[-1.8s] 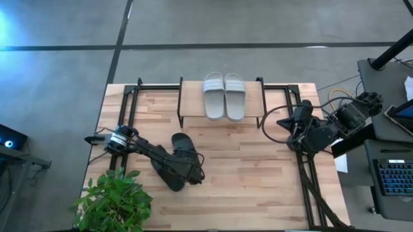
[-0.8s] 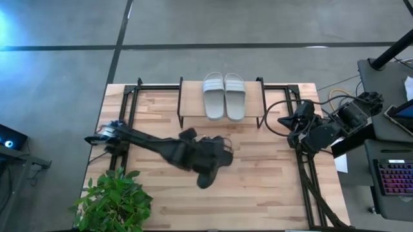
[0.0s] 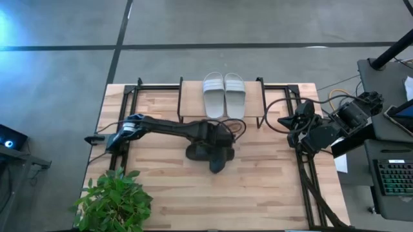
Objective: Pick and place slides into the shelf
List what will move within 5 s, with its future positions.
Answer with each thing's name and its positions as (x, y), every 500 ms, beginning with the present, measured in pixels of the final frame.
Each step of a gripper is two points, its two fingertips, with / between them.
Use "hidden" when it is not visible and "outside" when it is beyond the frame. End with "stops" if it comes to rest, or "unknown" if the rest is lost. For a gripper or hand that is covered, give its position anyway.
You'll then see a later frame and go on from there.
black slide sandal: (219, 150) (192, 186) (215, 149) (211, 146) (207, 143) (209, 141) stops
black slide sandal: (210, 153) (201, 191) (190, 186) (190, 186) (190, 186) (190, 186) (190, 186) (190, 186) (192, 185) (200, 183) (221, 172)
robot's left gripper: (211, 143)/(211, 143) (207, 174)/(207, 174) (212, 138)/(212, 138) (205, 133)/(205, 133) (208, 131)/(211, 135) (206, 145)/(210, 154) (205, 182)/(211, 184) (187, 192)/(194, 192) (192, 186)/(198, 185) (206, 181)/(206, 181) (226, 173)/(226, 173)

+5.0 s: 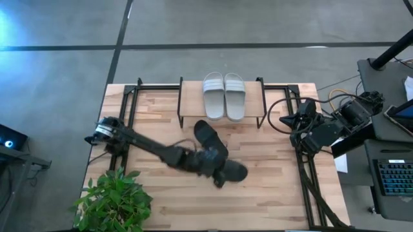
black slide sandal: (223, 169) (231, 165) (236, 164) (234, 168) (229, 171) (225, 174) (223, 176) (226, 176) (232, 177) (236, 176) (237, 176)
robot's left gripper: (227, 171)/(227, 171) (241, 161)/(241, 161) (243, 161)/(244, 161) (242, 163)/(247, 161) (224, 173)/(228, 181) (203, 164)/(208, 172) (192, 163)/(195, 169) (201, 165)/(202, 170) (211, 187)/(211, 192) (207, 186)/(206, 191) (221, 190)/(220, 195)
robot's right gripper: (279, 119)/(279, 119) (283, 119)/(283, 119) (283, 121)/(283, 121) (282, 123)/(285, 119) (275, 143)/(278, 138) (257, 163)/(260, 159) (243, 181)/(246, 178) (231, 191)/(233, 189) (240, 184)/(244, 183) stops

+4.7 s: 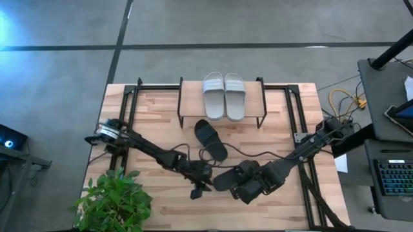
robot's left gripper: (213, 186)/(212, 190) (217, 191)/(216, 196) (190, 187)/(190, 192) (175, 193)/(176, 198) (174, 184)/(177, 188) (155, 171)/(158, 175) (145, 161)/(148, 165) (143, 161)/(145, 166) (149, 169)/(151, 174) (151, 174)/(152, 178) (150, 174)/(152, 179)
robot's right gripper: (238, 185)/(241, 183) (243, 180)/(246, 177) (235, 186)/(237, 182) (238, 189)/(238, 185) (226, 185)/(229, 183) (251, 168)/(253, 165) (229, 185)/(232, 184) (213, 210)/(216, 208) (228, 189)/(231, 188) (245, 181)/(249, 180) (219, 195)/(221, 194)

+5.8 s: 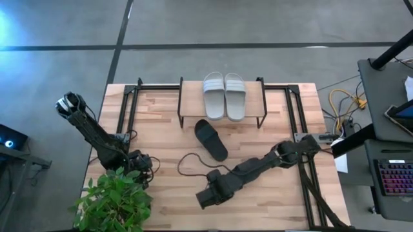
black slide sandal: (239, 175) (242, 174) (245, 172) (246, 170) (244, 168) (241, 166) (241, 163) stops
robot's left gripper: (150, 173)/(151, 178) (149, 173)/(151, 177) (151, 178)/(152, 182) (152, 178)/(152, 183) (152, 178)/(153, 182) (154, 185)/(155, 189) (155, 185)/(156, 190) (156, 189)/(156, 193) (173, 169)/(175, 172) (191, 144)/(191, 145) (197, 139)/(197, 139)
robot's right gripper: (217, 191)/(217, 191) (239, 195)/(239, 195) (269, 192)/(269, 192) (267, 176)/(267, 176) (255, 160)/(255, 160) (256, 160)/(256, 160) (254, 174)/(254, 174) (254, 172)/(254, 172) (250, 164)/(250, 164) (265, 156)/(265, 156) (268, 151)/(268, 151)

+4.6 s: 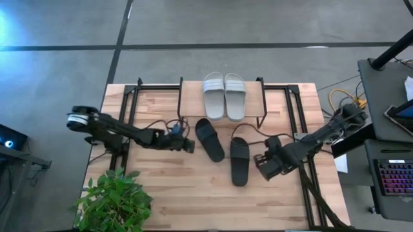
black slide sandal: (240, 162) (240, 162) (240, 162) (240, 162) (240, 160) (239, 157) (238, 150) (237, 143) (233, 139) (227, 139) (226, 139)
robot's left gripper: (193, 144)/(194, 144) (197, 137)/(198, 137) (205, 134)/(205, 134) (193, 134)/(194, 134) (187, 137)/(188, 137) (187, 138)/(188, 138) (187, 138)/(188, 138) (188, 143)/(188, 143) (198, 146)/(198, 147) (198, 144)/(198, 144) (199, 142)/(200, 143)
robot's right gripper: (268, 155)/(268, 155) (267, 152)/(267, 152) (263, 156)/(263, 156) (255, 169)/(255, 169) (245, 195)/(245, 195) (241, 177)/(241, 177) (234, 168)/(234, 168) (261, 160)/(261, 160) (251, 146)/(251, 146) (236, 143)/(236, 143) (244, 139)/(244, 139)

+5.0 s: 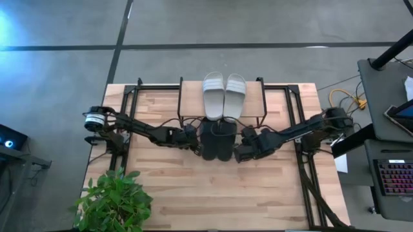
black slide sandal: (209, 138) (210, 137) (210, 137) (210, 133) (210, 130) (210, 127) (210, 122) (210, 117) (210, 113) stops
black slide sandal: (226, 139) (228, 138) (228, 138) (228, 137) (228, 137) (229, 135) (229, 127) (230, 120) (230, 111) stops
robot's left gripper: (199, 142)/(200, 143) (203, 139)/(204, 139) (200, 151)/(200, 151) (211, 167)/(211, 167) (215, 157)/(215, 157) (215, 133)/(215, 134) (211, 154)/(212, 155) (203, 156)/(203, 157) (203, 156)/(203, 156) (202, 147)/(202, 148) (208, 141)/(209, 141)
robot's right gripper: (244, 139)/(244, 139) (248, 140)/(248, 140) (239, 161)/(239, 161) (228, 166)/(228, 166) (230, 162)/(230, 162) (231, 159)/(231, 159) (231, 165)/(231, 165) (228, 149)/(228, 149) (229, 132)/(229, 132) (227, 140)/(227, 140) (236, 144)/(236, 144)

